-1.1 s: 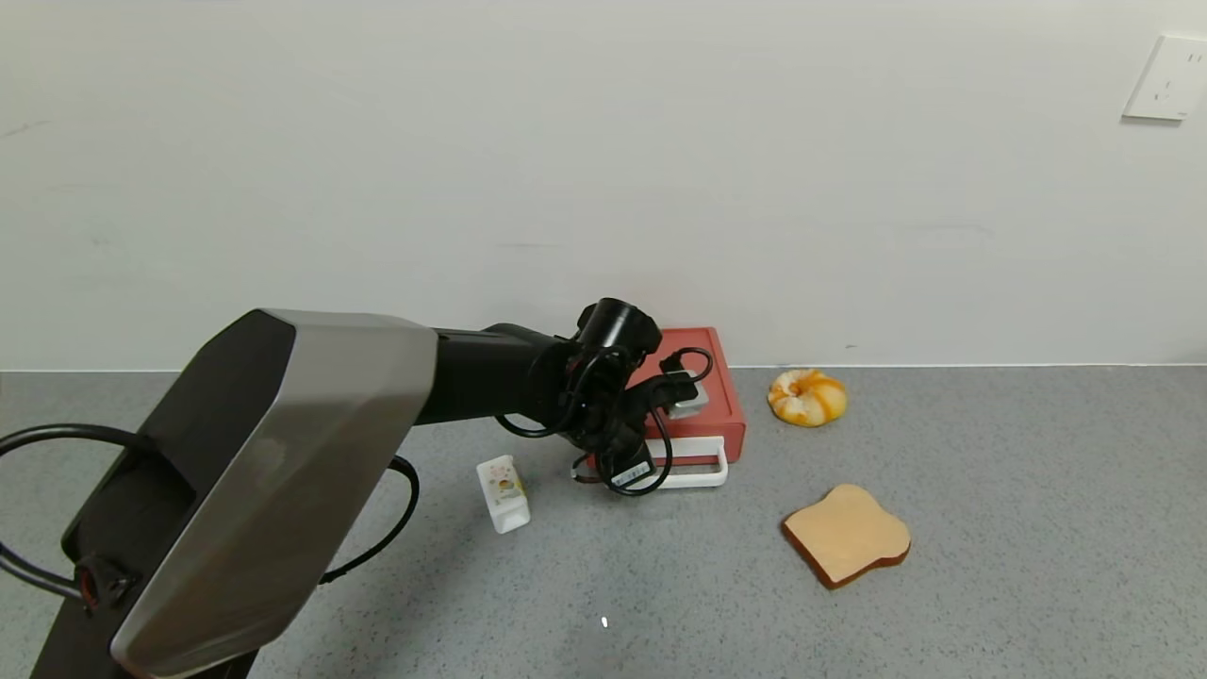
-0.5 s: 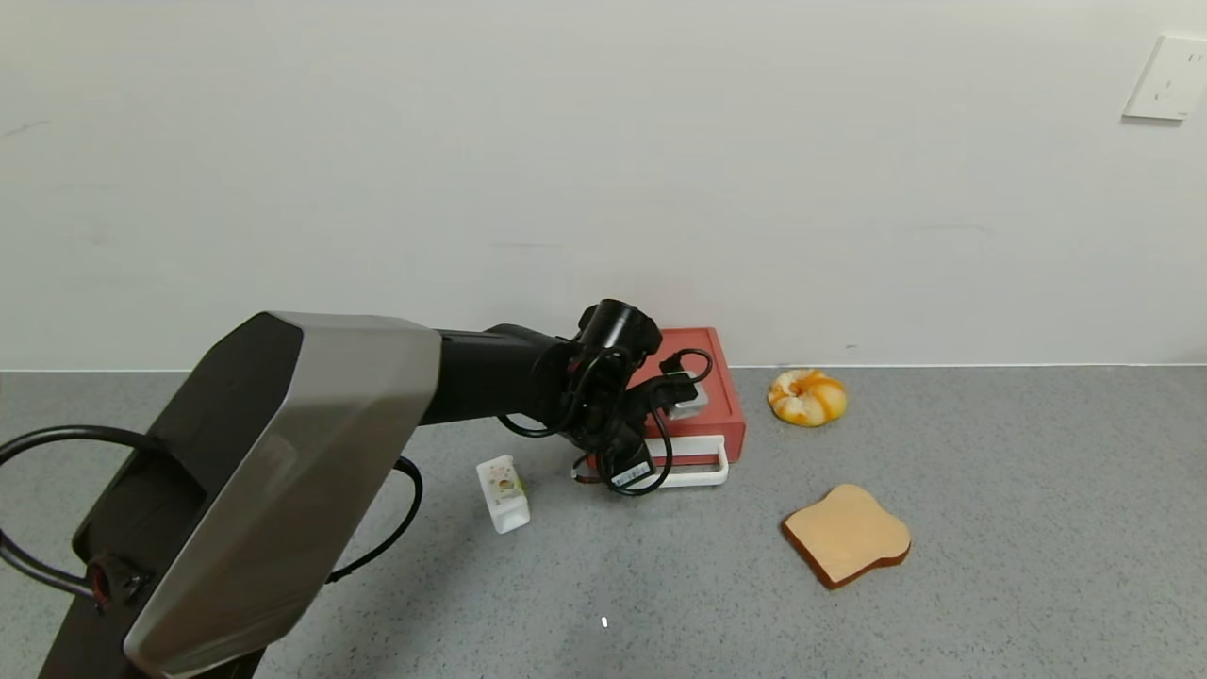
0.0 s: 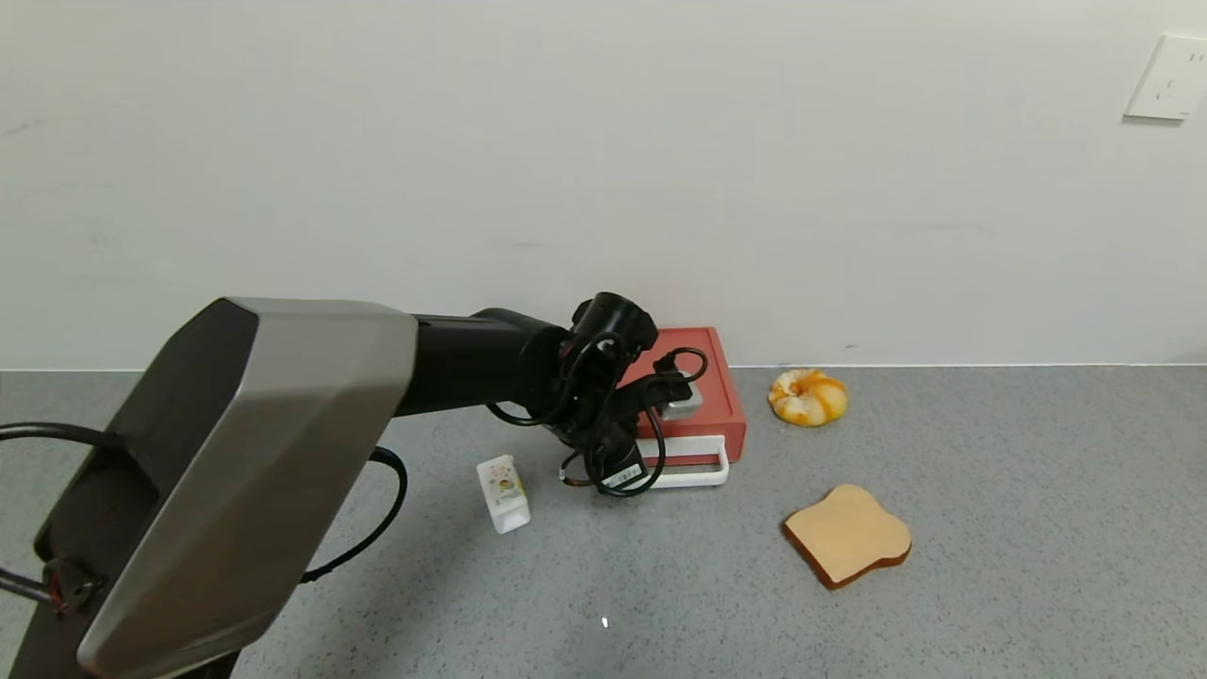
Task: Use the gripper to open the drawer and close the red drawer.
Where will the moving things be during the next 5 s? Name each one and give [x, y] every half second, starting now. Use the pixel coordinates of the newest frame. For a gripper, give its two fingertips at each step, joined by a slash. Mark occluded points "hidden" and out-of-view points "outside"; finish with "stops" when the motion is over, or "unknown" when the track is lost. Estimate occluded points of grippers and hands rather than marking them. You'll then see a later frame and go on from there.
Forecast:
robot's left gripper: [629, 459]/[631, 463] [627, 445]/[630, 448] [583, 458]/[587, 461] [507, 454]/[541, 474] [411, 465]/[479, 500] [310, 456]/[404, 495] [173, 482]/[290, 534] [36, 550]/[163, 621] outside/[16, 672] outside outside

